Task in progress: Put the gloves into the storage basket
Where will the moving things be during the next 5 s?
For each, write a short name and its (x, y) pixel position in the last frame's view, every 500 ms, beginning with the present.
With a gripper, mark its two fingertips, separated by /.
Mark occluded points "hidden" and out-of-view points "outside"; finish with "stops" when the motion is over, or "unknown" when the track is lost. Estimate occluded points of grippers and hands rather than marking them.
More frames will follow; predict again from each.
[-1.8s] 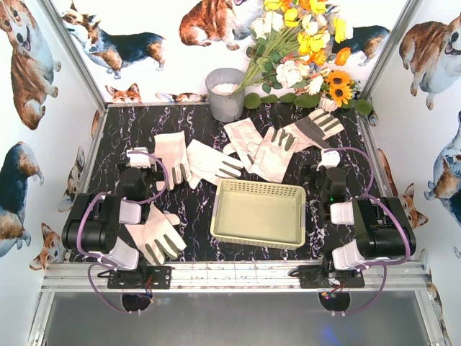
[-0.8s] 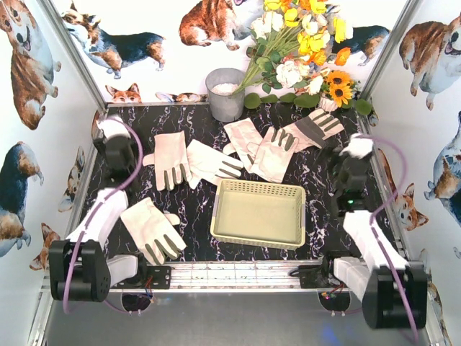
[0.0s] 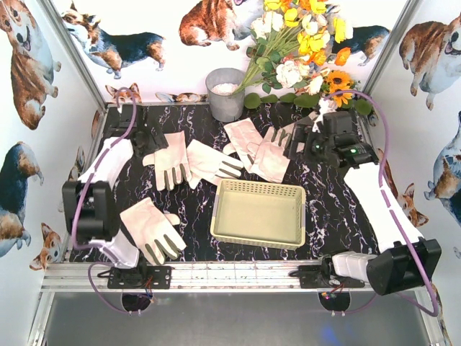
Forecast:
white work glove with grey band: (170, 160) (170, 160) (170, 160) (170, 162) (185, 153) (205, 153) (216, 157) (224, 144) (188, 145) (161, 179) (161, 189)
robot's left gripper: (145, 156)/(165, 146) (157, 152)/(169, 146) (156, 145)/(166, 139) (162, 145)/(162, 145) (168, 124)/(168, 124) (209, 130)/(209, 130) (218, 135)/(218, 135) (165, 125)/(183, 115) (116, 142)/(135, 122) (104, 160)/(124, 138) (124, 194)/(143, 174)
robot's right gripper: (285, 153)/(306, 155) (276, 157)/(297, 159) (276, 155)/(297, 157) (277, 156)/(299, 158) (253, 146)/(273, 146) (232, 145)/(249, 144) (231, 143)/(233, 143) (225, 136)/(225, 136) (191, 139)/(191, 139) (166, 167)/(166, 167) (180, 212)/(180, 212)

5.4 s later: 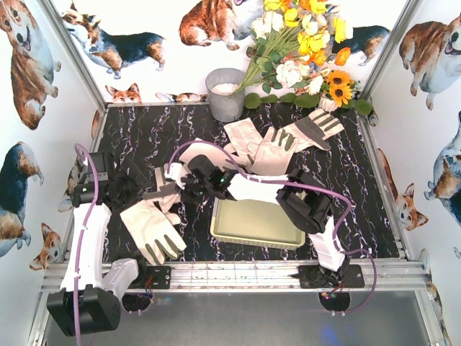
white work glove with grey band: (167, 190) (171, 187) (175, 184) (177, 182) (177, 182) (177, 182) (179, 182) (181, 173) stops
white work glove with grey band: (210, 161) (211, 160) (213, 159) (213, 159) (213, 159) (213, 159) (217, 160) (219, 149) (196, 134) (169, 119) (175, 118)
robot's left gripper: (135, 201)/(153, 183) (142, 192)/(159, 176) (139, 182)/(157, 167) (169, 157)/(184, 149) (186, 142)/(197, 138) (190, 144)/(198, 142) (196, 147)/(198, 147) (203, 131)/(203, 131) (198, 108)/(198, 108) (169, 97)/(169, 97) (172, 95)/(172, 95)
robot's right gripper: (182, 199)/(182, 199) (184, 187)/(184, 186) (179, 198)/(184, 181) (200, 141)/(214, 129) (239, 142)/(257, 137) (246, 145)/(265, 142) (246, 147)/(265, 144) (248, 145)/(268, 143) (251, 143)/(271, 142) (246, 147)/(266, 147) (246, 144)/(265, 144)

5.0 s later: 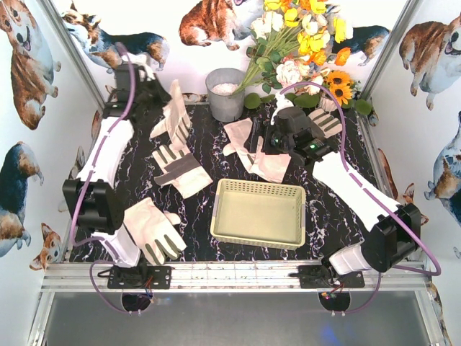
white work glove with grey band: (174, 118) (193, 123) (219, 128) (220, 135) (221, 142) (221, 148) stops
white work glove with olive fingers: (273, 155) (273, 155) (273, 155) (273, 155) (273, 155) (273, 155) (275, 155) (283, 154) (283, 152) (283, 130) (284, 107)
robot's left gripper: (172, 95)/(172, 95) (208, 106)/(208, 106) (234, 119)/(234, 119) (240, 144)/(241, 144) (236, 146)/(246, 143) (254, 157)/(261, 154) (260, 157)/(264, 155) (273, 158)/(276, 156) (278, 153)/(278, 153) (280, 119)/(280, 119) (280, 108)/(280, 108)
robot's right gripper: (246, 144)/(265, 144) (268, 147)/(287, 153) (277, 157)/(294, 165) (278, 164)/(286, 169) (282, 168)/(282, 168) (290, 169)/(291, 169) (292, 168)/(294, 169) (301, 171)/(303, 172) (311, 159)/(320, 165) (297, 125)/(308, 135) (298, 109)/(304, 120)

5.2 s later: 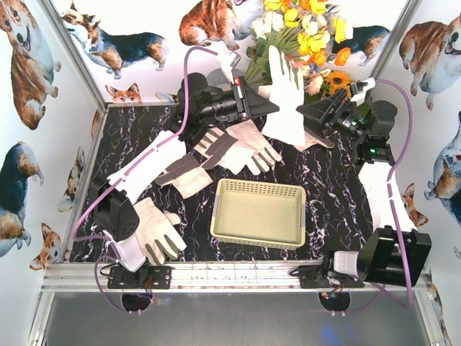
white work glove with olive fingers: (285, 99) (283, 109) (279, 115) (276, 118) (272, 120) (267, 122) (267, 126) (253, 134) (229, 146) (206, 157) (192, 164)
robot's left gripper: (281, 106)/(281, 106) (282, 117)/(282, 117) (257, 119)/(264, 119) (239, 100)/(248, 104) (261, 96)/(260, 101) (257, 120)/(257, 122) (249, 127)/(250, 128) (249, 132)/(249, 132) (227, 146)/(227, 146) (192, 152)/(192, 152) (174, 163)/(174, 163)
robot's right gripper: (298, 108)/(301, 118) (290, 100)/(288, 107) (288, 98)/(288, 98) (286, 98)/(285, 98) (282, 104)/(282, 104) (279, 102)/(279, 102) (278, 106)/(278, 106) (276, 108)/(276, 108) (250, 130)/(250, 130) (213, 145)/(213, 145) (195, 151)/(195, 151)

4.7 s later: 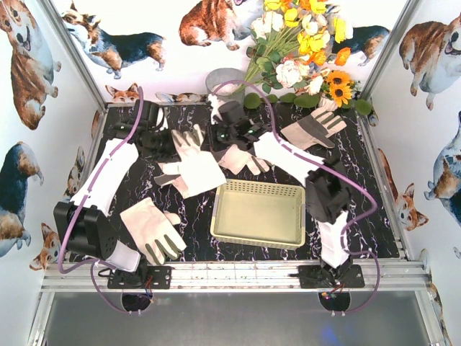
white work glove with olive fingers: (195, 162) (190, 165) (185, 167) (185, 167) (185, 168) (184, 170) (184, 170) (182, 170) stops
robot's left gripper: (181, 159)/(181, 159) (171, 165)/(171, 165) (169, 166)/(169, 166) (170, 168)/(170, 168) (169, 168)/(169, 168) (169, 172)/(169, 172) (161, 169)/(170, 165) (157, 164)/(168, 158) (162, 171)/(170, 167) (164, 171)/(168, 169) (165, 174)/(169, 172)
robot's right gripper: (203, 147)/(203, 147) (191, 151)/(191, 151) (189, 153)/(189, 153) (188, 153)/(188, 153) (187, 153)/(187, 153) (186, 151)/(190, 150) (187, 150)/(196, 149) (184, 149)/(194, 150) (184, 155)/(195, 156) (181, 160)/(191, 161) (181, 169)/(181, 169)

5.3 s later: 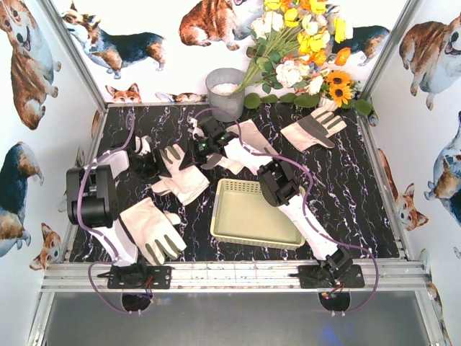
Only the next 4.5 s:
white work glove with grey band: (179, 176) (183, 170) (188, 154) (193, 141) (205, 142) (236, 167) (262, 197) (265, 209) (262, 215) (259, 222)
white work glove with olive fingers: (181, 174) (184, 168) (189, 151) (194, 140) (206, 140) (236, 165) (262, 195) (265, 208) (262, 214) (259, 220)
robot's left gripper: (162, 180)/(171, 175) (147, 170)/(163, 161) (156, 162)/(170, 153) (178, 144)/(184, 137) (195, 140)/(196, 138) (227, 165)/(227, 165) (255, 200)/(255, 200) (249, 214)/(261, 210) (220, 199)/(236, 192) (207, 195)/(223, 188)
robot's right gripper: (180, 169)/(181, 169) (183, 165)/(183, 165) (187, 146)/(187, 146) (194, 131)/(194, 131) (204, 134)/(204, 134) (235, 157)/(235, 157) (260, 193)/(260, 192) (255, 194)/(255, 194) (256, 204)/(256, 204) (257, 215)/(257, 215)

